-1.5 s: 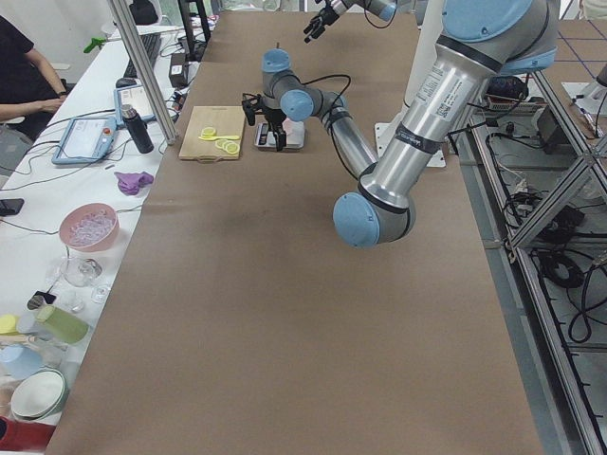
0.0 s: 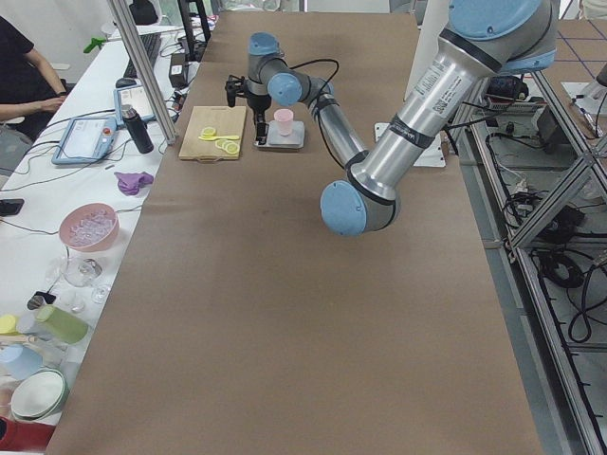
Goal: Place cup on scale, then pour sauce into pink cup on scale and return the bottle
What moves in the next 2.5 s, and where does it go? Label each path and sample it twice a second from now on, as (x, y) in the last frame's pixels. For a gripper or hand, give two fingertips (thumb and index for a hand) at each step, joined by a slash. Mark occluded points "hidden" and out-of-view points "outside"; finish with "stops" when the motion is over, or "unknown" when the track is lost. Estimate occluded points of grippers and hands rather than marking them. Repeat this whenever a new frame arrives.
human hand on the right: (63, 101)/(66, 103) (63, 101)/(66, 103) (63, 101)/(66, 103) (64, 92)/(68, 94) (67, 75)/(72, 77) (69, 64)/(75, 65)
robot's left gripper: (259, 141)/(257, 122) (214, 176)/(220, 157) (215, 236)/(221, 214) (230, 285)/(234, 255) (261, 320)/(262, 287) (266, 327)/(265, 293)
robot's right gripper: outside (281, 1)/outside (289, 7)/outside (295, 11)/(292, 3) stops

